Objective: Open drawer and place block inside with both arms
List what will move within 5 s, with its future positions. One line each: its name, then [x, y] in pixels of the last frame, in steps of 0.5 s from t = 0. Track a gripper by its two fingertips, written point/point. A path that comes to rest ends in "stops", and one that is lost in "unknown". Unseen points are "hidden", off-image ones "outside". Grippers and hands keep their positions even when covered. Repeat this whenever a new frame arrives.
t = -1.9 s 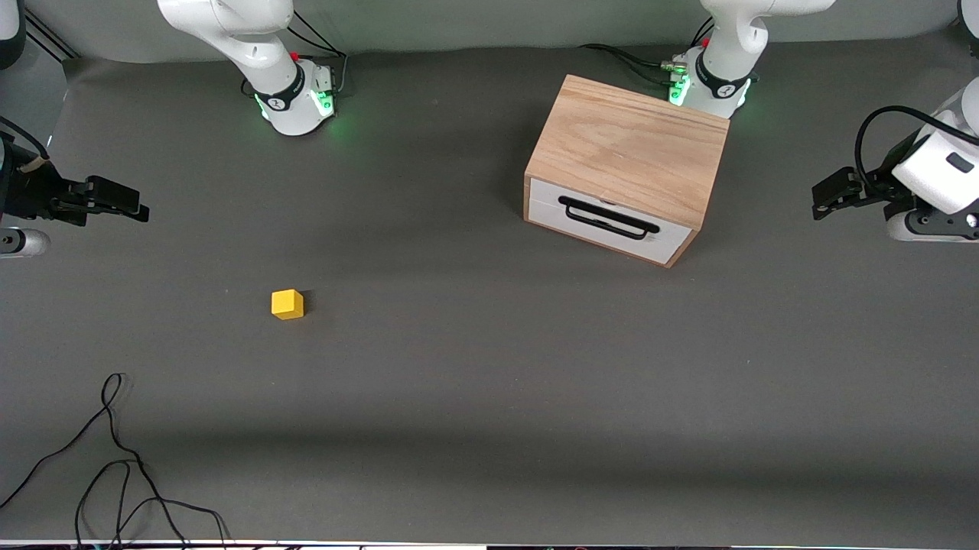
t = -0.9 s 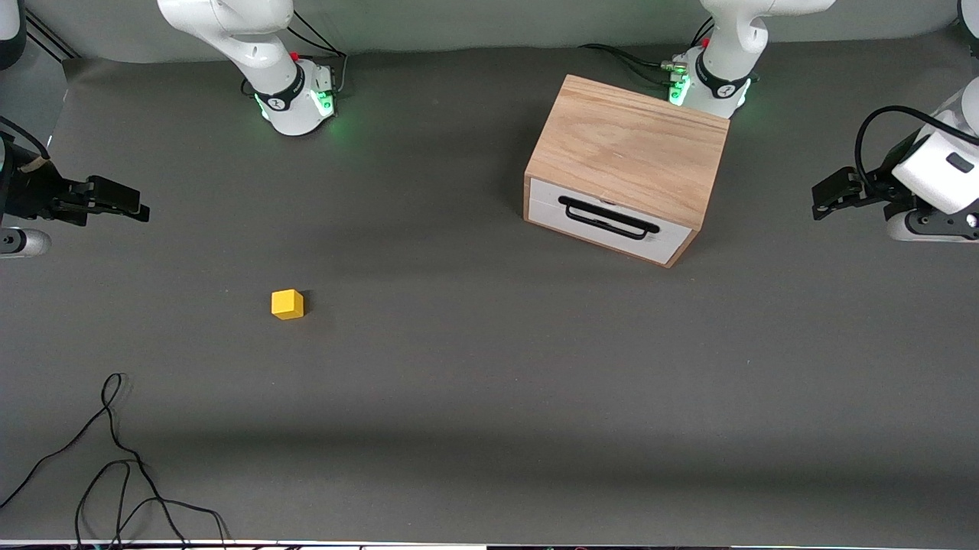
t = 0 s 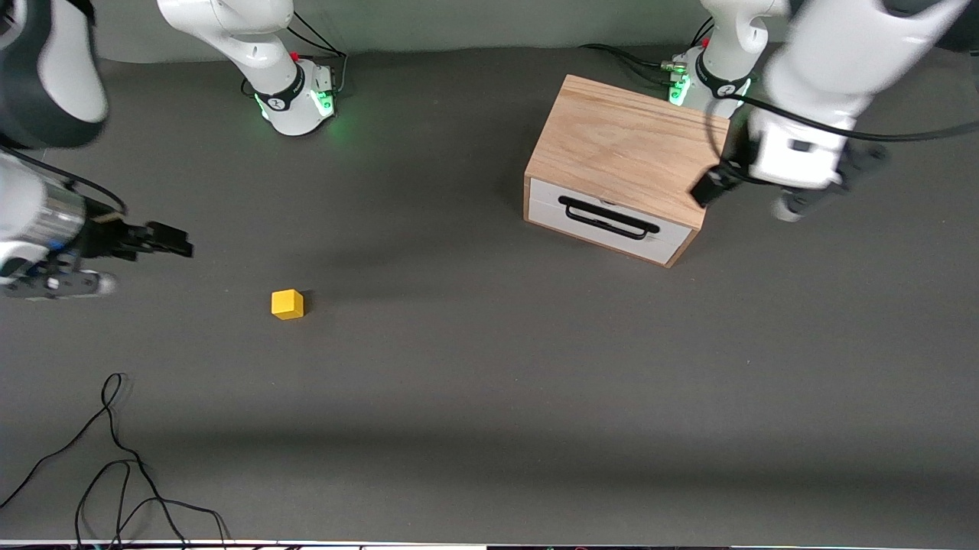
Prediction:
yellow block: [288, 304] [288, 304] [288, 304] [288, 305] [289, 305] [290, 306] [284, 306] [257, 304] [196, 278] [142, 255] [141, 253]
white-fronted drawer with black handle: [620, 186] [620, 186] [620, 186] [620, 186] [620, 186] [620, 186] [620, 186] [619, 187] [616, 195] [613, 203] [606, 218]
robot's left gripper: [700, 202]/[750, 171] [617, 180]/[645, 133] [608, 199]/[629, 150] [603, 239]/[624, 193] [592, 255]/[611, 213] [593, 262]/[612, 222] [592, 264]/[610, 225] [591, 265]/[609, 226] [586, 275]/[604, 236] [580, 290]/[597, 251] [572, 309]/[589, 270]
robot's right gripper: [140, 256]/[191, 253] [225, 286]/[269, 280] [254, 296]/[293, 292] [269, 307]/[307, 303] [277, 309]/[313, 305] [285, 309]/[309, 306] [284, 310]/[306, 307] [250, 308]/[275, 304] [186, 282]/[216, 278] [137, 257]/[169, 253] [133, 255]/[166, 252]

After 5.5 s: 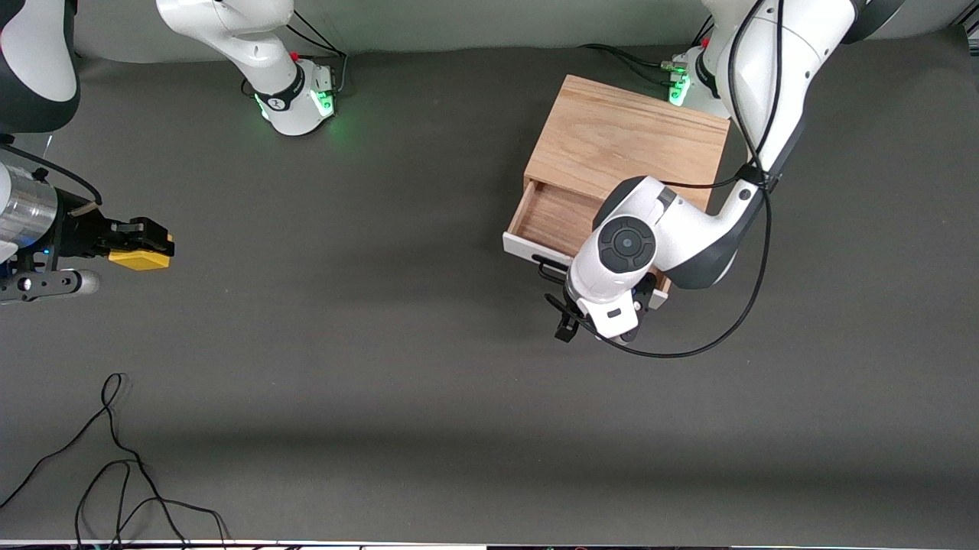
yellow block: [141, 251] [160, 249] [208, 241] [301, 240] [406, 247] [491, 238] [538, 226] [552, 228] [552, 237] stops
robot's left gripper: [563, 328]/[580, 287] [559, 340]/[575, 299] [598, 349]/[621, 306] [715, 289]/[758, 253] [807, 237]/[869, 221] [840, 206]/[909, 201] [839, 209]/[908, 206] [833, 211]/[901, 209] [823, 210]/[891, 210] stops
robot's right gripper: [138, 254]/[171, 250] [147, 253]/[179, 249] [200, 243]/[233, 241] [289, 238]/[322, 240] [398, 248]/[429, 254] [492, 232]/[520, 240] [532, 213]/[558, 223] [540, 226]/[563, 236] [539, 235]/[562, 244] [533, 230]/[572, 247] [519, 205]/[563, 224]

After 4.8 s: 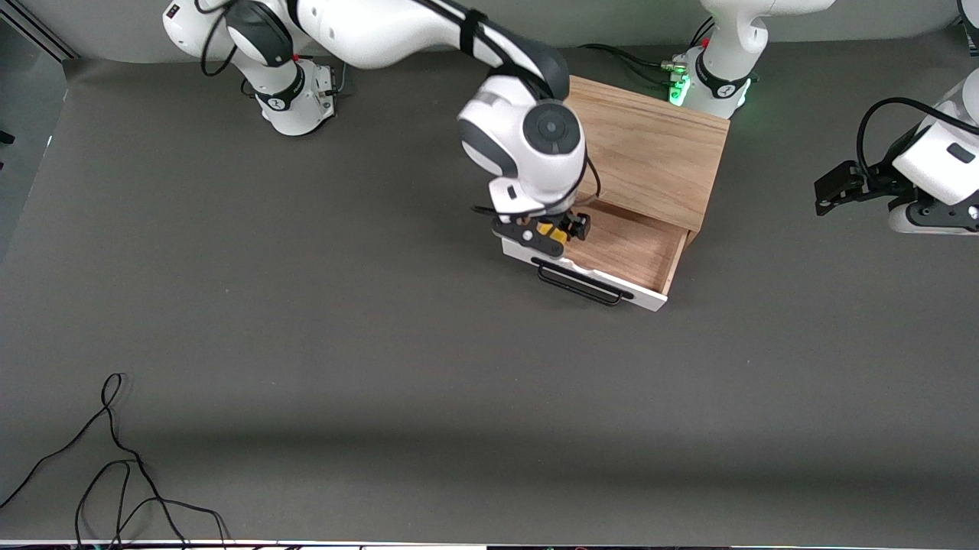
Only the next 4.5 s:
robot's right gripper: [527, 219]/[568, 237] [470, 177]/[521, 196] [274, 169]/[337, 176] [134, 209]/[197, 207] [106, 227]/[167, 224] [110, 228]/[171, 225] [112, 229]/[172, 226] [95, 228]/[152, 224] [99, 214]/[155, 211] [84, 211]/[143, 208]

